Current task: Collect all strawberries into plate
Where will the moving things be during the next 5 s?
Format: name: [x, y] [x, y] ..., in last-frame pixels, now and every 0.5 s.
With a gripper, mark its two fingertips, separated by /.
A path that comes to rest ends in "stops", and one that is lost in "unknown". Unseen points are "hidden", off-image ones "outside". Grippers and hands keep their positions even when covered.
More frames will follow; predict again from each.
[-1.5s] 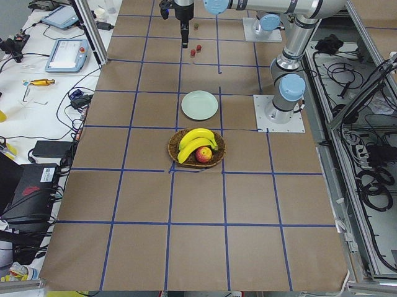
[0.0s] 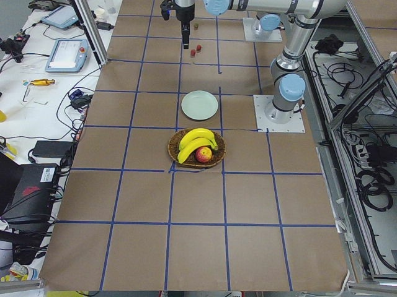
dark red strawberry: [196, 26] [196, 26] [196, 26] [196, 26] [196, 26] [196, 26] hidden hidden hidden hidden [199, 65]
robot's right gripper: outside outside outside [183, 6]/outside [193, 25]/[192, 18] [198, 27]/[196, 19] [198, 29]/[197, 22] [195, 26]/[194, 23] [187, 30]/[187, 27] [196, 54]/[197, 51] [200, 68]/[201, 65]

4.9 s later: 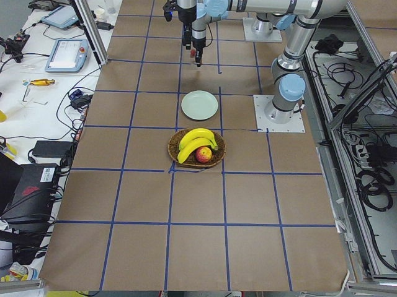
red strawberry: hidden hidden [198, 48] [198, 48] [198, 48] [198, 48] [197, 49] [195, 50] [192, 51] [191, 61] [190, 69]
robot's right gripper: [200, 67]/[201, 64] [198, 68]/[200, 61] [193, 52]/[194, 43] [197, 46]/[195, 37] [202, 49]/[199, 42] [202, 51]/[200, 45] [200, 51]/[198, 46] [196, 48]/[195, 46] [193, 54]/[193, 52] [191, 69]/[192, 67] [188, 67]/[190, 60]

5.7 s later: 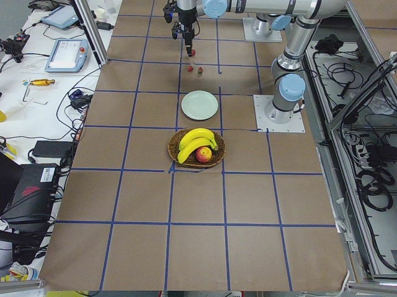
red strawberry: [193, 53] [193, 53] [193, 53] [191, 53] [187, 53] [188, 63] [190, 74] [191, 77] [193, 79] stops
robot's right gripper: [191, 56]/[192, 46] [192, 58]/[193, 49] [193, 57]/[194, 49] [193, 56]/[193, 51] [188, 56]/[190, 52] [190, 68]/[192, 66] [189, 75]/[192, 71] [188, 65]/[193, 59] [191, 29]/[193, 21] outside outside

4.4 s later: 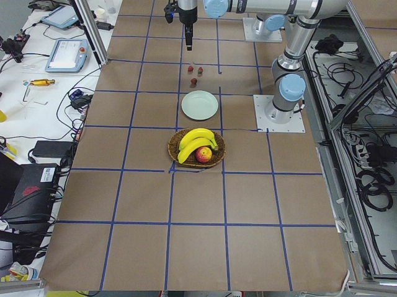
red strawberry: [194, 81] [194, 81] [194, 81] [194, 81] [194, 81] [194, 81] [192, 81] [188, 81] [188, 88] [190, 99] [190, 100]
robot's left gripper: [190, 51]/[190, 39] [190, 52]/[191, 39] [190, 52]/[190, 40] [187, 64]/[187, 52] [192, 82]/[192, 72] [193, 86]/[193, 77] [194, 84]/[193, 80] [189, 83]/[189, 79] [192, 96]/[192, 92] [196, 104]/[197, 95] [189, 84]/[188, 72]

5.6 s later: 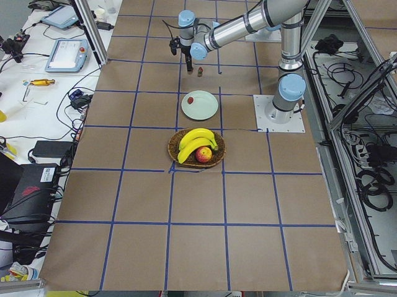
red strawberry: [190, 69] [190, 69] [190, 71] [188, 79] [193, 86] [201, 94] [209, 101] [207, 100] [205, 98] stops
robot's left gripper: [190, 71]/[188, 61] [191, 74]/[189, 66] [189, 71]/[189, 68] [187, 79]/[186, 76] [195, 95]/[196, 91] [203, 104]/[204, 100] [198, 91]/[198, 80] [201, 73]/[198, 63] [202, 75]/[198, 66] [203, 74]/[201, 70] [197, 74]/[196, 70]

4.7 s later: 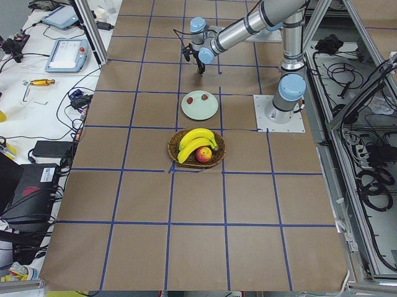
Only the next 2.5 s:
dark red strawberry: [200, 71] [195, 80] [197, 93] [200, 100] [198, 98] [197, 97]
robot's left gripper: [202, 74]/[200, 70] [194, 79]/[193, 75] [200, 100]/[200, 95] [200, 102]/[200, 92] [192, 68]/[192, 56] [192, 48]/[193, 36]

